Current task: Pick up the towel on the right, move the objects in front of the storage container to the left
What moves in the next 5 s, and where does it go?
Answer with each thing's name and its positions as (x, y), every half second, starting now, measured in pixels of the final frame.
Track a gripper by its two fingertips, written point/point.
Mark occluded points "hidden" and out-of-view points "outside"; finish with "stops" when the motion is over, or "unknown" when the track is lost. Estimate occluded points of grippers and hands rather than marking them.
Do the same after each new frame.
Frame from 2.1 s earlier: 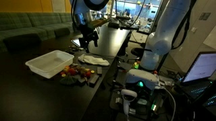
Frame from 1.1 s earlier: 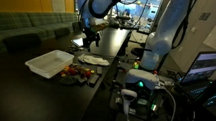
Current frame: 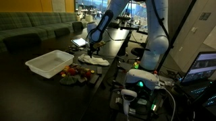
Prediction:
white towel: (93, 60) (93, 60) (93, 60) (93, 60) (94, 61) (95, 60) (97, 59) (101, 59) (105, 60) (106, 66) (105, 73)
gripper: (97, 54)/(91, 58) (95, 56)/(89, 58) (94, 59)/(89, 61) (94, 61)/(89, 63) (94, 61)/(91, 63) (94, 62)/(94, 62) (97, 59)/(96, 59) (104, 54)/(103, 55) (109, 55)/(108, 56) (108, 62)/(107, 63) (108, 70)/(108, 71)

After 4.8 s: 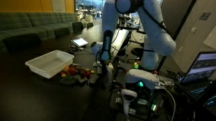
white towel: (106, 71) (104, 77) (100, 83) (95, 86) (87, 91) (81, 94) (79, 90) (77, 86) (85, 72) (93, 60) (95, 60)
grey eraser block: (94, 80) (92, 83) (89, 86) (83, 89) (72, 91) (63, 94) (60, 95) (58, 96) stops
grey eraser block: (99, 71) (97, 80) (93, 89) (87, 94) (80, 101) (73, 107) (70, 110) (66, 112) stops
grey eraser block: (80, 79) (80, 79) (79, 80) (75, 81) hidden hidden hidden (70, 83) stops
green plush toy: (69, 80) (69, 80) (68, 80) (65, 80) (62, 79) stops
yellow disc: (92, 72) (92, 72) (92, 72) hidden hidden (89, 76) (89, 76) (89, 76) hidden (89, 76) (89, 76)
gripper: (108, 67)/(107, 68) (105, 73)/(105, 74) (97, 79)/(96, 80) (89, 84)/(88, 86) (80, 89)/(78, 91) (67, 99)/(65, 100) (59, 95)/(57, 96) (71, 77)/(69, 78) (86, 61)/(85, 62) (95, 47)/(94, 47) (92, 47)/(91, 47)

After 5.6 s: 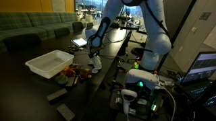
white towel: (96, 64) (96, 68) (93, 73) (87, 79) (80, 87) (71, 96) (66, 99) (69, 92) (81, 78) (85, 69) (88, 62)
grey eraser block: (57, 96) (57, 96) (57, 96) (57, 96) (49, 98) (39, 101) (37, 102) stops
grey eraser block: (66, 113) (66, 113) (66, 113) (66, 113) (66, 113) (65, 114) (62, 116) stops
grey eraser block: (70, 83) (70, 83) (69, 83) (67, 83) hidden hidden hidden hidden (63, 84) stops
green plush toy: (61, 79) (61, 79) (61, 79) (60, 80) hidden hidden hidden hidden (57, 80) stops
brown plush toy: (79, 71) (79, 71) hidden hidden hidden (75, 76) stops
red toy strawberry: (85, 76) (85, 76) (82, 80) (76, 85) (65, 94) hidden hidden (53, 102) stops
yellow tub with purple lid: (86, 71) (86, 71) hidden hidden hidden (57, 105) (55, 107) (59, 105) stops
yellow disc: (89, 76) (89, 76) (87, 80) (82, 87) hidden hidden hidden hidden (65, 105) stops
gripper: (96, 58)/(95, 58) (93, 67)/(92, 68) (90, 73)/(89, 74) (84, 78)/(82, 79) (75, 89)/(73, 90) (63, 98)/(61, 100) (55, 97)/(53, 99) (65, 82)/(64, 83) (83, 65)/(82, 66) (91, 53)/(90, 54) (88, 52)/(87, 53)

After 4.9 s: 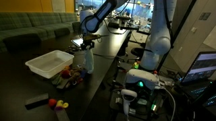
white towel: (88, 61) (87, 65) (86, 67) (83, 71) (77, 76) (70, 83) (62, 89) (56, 89) (64, 81) (75, 73) (86, 67)
grey eraser block: (37, 102) (37, 102) (37, 102) (34, 103) (25, 105) (11, 109) (3, 108) stops
grey eraser block: (62, 116) (62, 116) (62, 116) (62, 116) (62, 116) (62, 117) (61, 120) stops
grey eraser block: (63, 84) (63, 84) (63, 84) (56, 90) (44, 99) (27, 107) (16, 111) stops
green plush toy: (57, 80) (57, 80) (57, 80) (49, 84) (38, 91) (25, 97) (17, 100) stops
red plush fruit: (66, 74) (66, 74) (66, 74) (60, 78) (51, 85) (39, 92) (31, 96) stops
brown plush toy: (74, 77) (74, 77) (74, 78) (68, 84) (58, 92) (44, 101) (36, 105) stops
red toy strawberry: (53, 103) (52, 104) (52, 104) (52, 104) (51, 106) (47, 112) (42, 115) stops
yellow tub with purple lid: (59, 105) (59, 105) (59, 105) (59, 105) (59, 105) (56, 108) (50, 115) (49, 118) stops
blue fabric toy: (83, 74) (83, 74) (82, 75) (79, 79) (73, 86) (64, 96) (58, 102) (55, 104) (57, 105) stops
orange disc: (81, 79) (81, 79) (81, 79) (81, 83) hidden hidden (79, 86) (79, 86) (79, 86) (81, 85) (83, 83)
gripper: (89, 51)/(88, 52) (86, 59)/(85, 60) (82, 66)/(81, 67) (77, 71)/(75, 72) (70, 79)/(68, 79) (60, 86)/(58, 87) (49, 91)/(47, 92) (43, 89)/(40, 90) (58, 73)/(56, 73) (79, 58)/(77, 58) (88, 55)/(86, 55)

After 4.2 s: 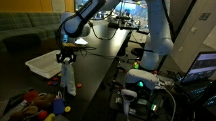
white towel: (68, 77) (79, 71) (88, 65) (85, 68) (82, 72) (76, 73) (69, 77) (64, 82) (57, 90) (50, 89) (53, 83)
grey eraser block: (14, 112) (14, 112) (14, 112) (14, 112) (14, 112) (14, 112) (14, 112) (14, 112) (13, 112) (10, 114) (9, 114)
red plush fruit: (31, 96) (31, 96) (31, 96) (31, 96) (31, 96) (31, 96) (31, 96) (31, 96) (28, 98) (25, 100) (25, 101)
yellow disc: (60, 75) (60, 75) (60, 75) (60, 75) (60, 75) (60, 75) hidden hidden hidden (56, 76) (56, 76)
orange disc: (79, 86) (81, 84) (83, 83) stops
gripper: (67, 66)/(65, 67) (84, 55)/(82, 55) (88, 58)/(87, 59) (83, 69)/(82, 69) (76, 72)/(74, 72) (69, 73)/(67, 73) (60, 78)/(58, 78) (53, 84)/(51, 84) (42, 94)/(39, 94) (34, 91)/(31, 91) (46, 74)/(44, 74)

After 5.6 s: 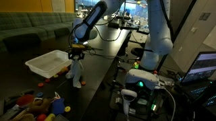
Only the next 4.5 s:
white towel: (75, 72) (82, 68) (88, 65) (84, 69) (81, 70) (76, 72) (69, 76) (60, 82) (50, 88) (40, 85)
grey eraser block: (9, 114) (9, 114) (9, 114) (9, 114) (9, 114) (9, 114) (9, 114) (7, 114) (4, 115) (3, 116)
green plush toy: (14, 100) (14, 100) (14, 100) (14, 100) (14, 100) (14, 100) (14, 100) (12, 100) (10, 101) (9, 102)
red plush fruit: (25, 101) (25, 101) (25, 101) (25, 101) (25, 101) (25, 101) (25, 101) (23, 102) (19, 104) (19, 105)
yellow disc: (56, 76) (56, 76) (56, 76) (56, 76) (55, 77) (52, 78) hidden hidden hidden hidden
orange plush toy: (64, 70) (64, 70) (64, 70) (64, 70) (62, 72) (57, 76) hidden hidden hidden (34, 96)
gripper: (76, 63)/(74, 63) (89, 55)/(87, 55) (85, 58)/(84, 58) (76, 67)/(75, 67) (71, 70)/(70, 69) (65, 72)/(64, 72) (55, 81)/(53, 81) (45, 89)/(43, 90) (32, 93)/(29, 93) (26, 78)/(23, 78)

